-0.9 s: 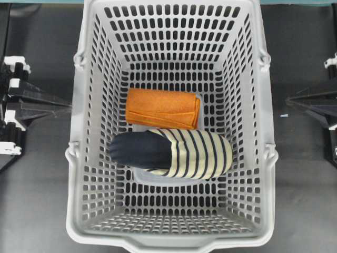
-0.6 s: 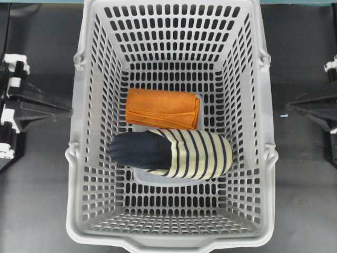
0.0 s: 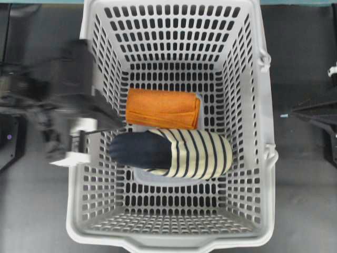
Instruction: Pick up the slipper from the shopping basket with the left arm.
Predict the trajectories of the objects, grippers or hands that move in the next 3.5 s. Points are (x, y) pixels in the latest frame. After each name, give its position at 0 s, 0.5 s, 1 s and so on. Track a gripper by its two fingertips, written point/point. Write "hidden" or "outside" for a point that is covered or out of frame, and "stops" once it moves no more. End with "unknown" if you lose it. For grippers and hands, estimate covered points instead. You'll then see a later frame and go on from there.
striped slipper: (171, 153) (171, 153) (171, 153) (172, 146) (173, 138) (174, 131) stops
left gripper: (123, 122)/(123, 126) (144, 108)/(141, 156) (166, 120)/(165, 171) (167, 114)/(167, 165) (169, 109)/(170, 159) (170, 103)/(172, 153) (171, 103)/(174, 153) (173, 103)/(176, 153)

